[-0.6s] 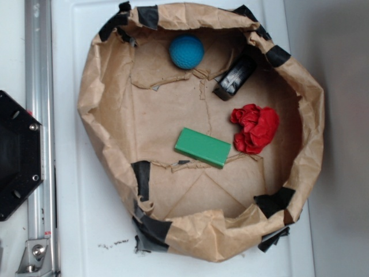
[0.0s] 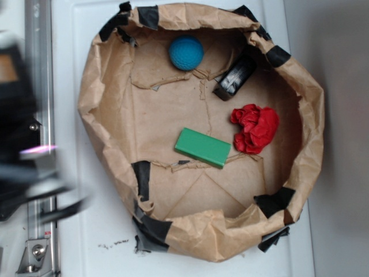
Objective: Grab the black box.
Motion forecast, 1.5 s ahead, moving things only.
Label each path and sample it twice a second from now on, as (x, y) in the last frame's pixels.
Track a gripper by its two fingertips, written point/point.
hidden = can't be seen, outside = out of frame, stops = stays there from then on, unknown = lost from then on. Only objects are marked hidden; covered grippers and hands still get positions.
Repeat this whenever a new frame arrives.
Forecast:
red crumpled paper: (255, 128) (255, 128) (255, 128) (264, 132)
black robot gripper: outside (173, 81)/(202, 49) (189, 87)/(218, 58) (220, 91)/(252, 60)

